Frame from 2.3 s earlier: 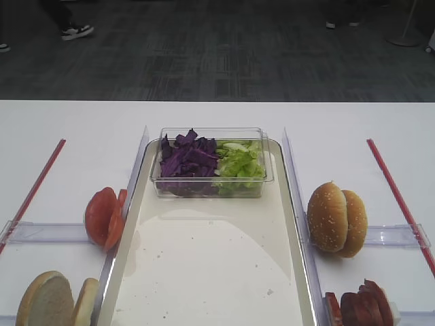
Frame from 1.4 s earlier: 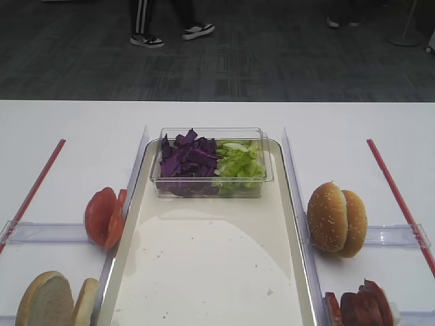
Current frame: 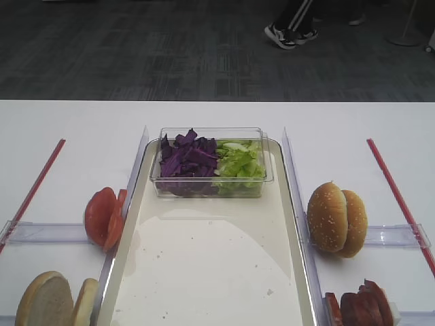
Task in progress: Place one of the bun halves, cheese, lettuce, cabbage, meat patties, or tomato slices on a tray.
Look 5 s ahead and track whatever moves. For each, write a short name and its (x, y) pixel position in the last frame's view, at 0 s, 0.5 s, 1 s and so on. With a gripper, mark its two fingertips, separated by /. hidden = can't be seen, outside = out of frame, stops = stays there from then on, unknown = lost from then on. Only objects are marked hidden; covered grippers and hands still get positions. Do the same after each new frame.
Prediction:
robot's left gripper: outside outside (5, 249)/(50, 250) (31, 261)/(78, 262) (50, 285)/(97, 290) (69, 291)/(115, 297) (71, 293)/(116, 301) (72, 296)/(115, 305) (72, 301)/(114, 311) (72, 293)/(110, 303) (73, 293)/(110, 303)

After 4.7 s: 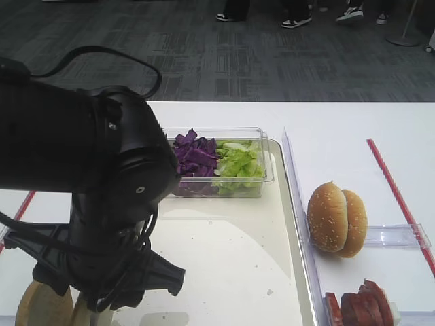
pale bun half: (84, 310) (84, 310) (84, 310) (83, 311) (82, 312) (82, 311) (83, 310) (101, 296) (131, 270) (162, 254) (192, 238)
robot's left gripper: (72, 291)/(110, 301) (73, 300)/(107, 308) (77, 303)/(103, 310) (82, 305)/(97, 308) (85, 306)/(93, 308) (85, 303)/(93, 306) (88, 299)/(96, 302) (107, 277)/(114, 278) (130, 240)/(138, 242) (158, 232)/(166, 232) (189, 211)/(196, 211)

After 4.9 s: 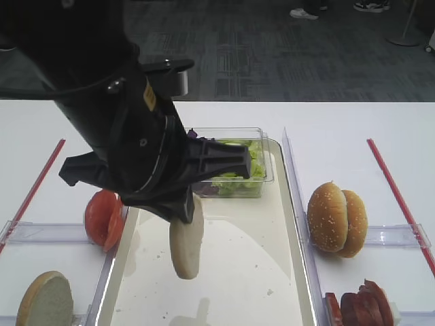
pale bun half: (186, 236) (212, 247) (216, 249) (222, 250) (225, 258) (222, 266) (219, 270) (218, 275) (219, 278) (217, 279) (215, 280)
robot's left gripper: (183, 216)/(190, 216) (207, 224)/(213, 223) (203, 234)/(209, 234) (220, 224)/(225, 223) (215, 236)/(220, 235) (218, 244)/(222, 243) (212, 247)/(215, 246) (205, 264)/(208, 262) (205, 264)/(208, 262) (199, 267)/(210, 262) (195, 269)/(208, 264)

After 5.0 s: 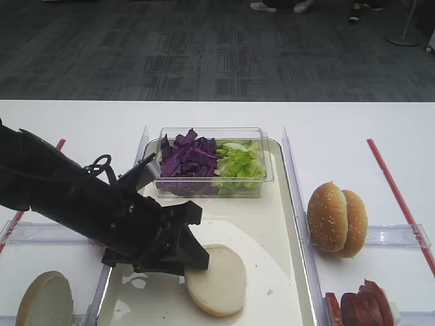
robot's left gripper: (196, 269)/(208, 264) (181, 263)/(194, 258) (177, 243)/(190, 239) (163, 226)/(177, 223) (101, 199)/(116, 199) outside/(11, 186) outside outside outside outside outside

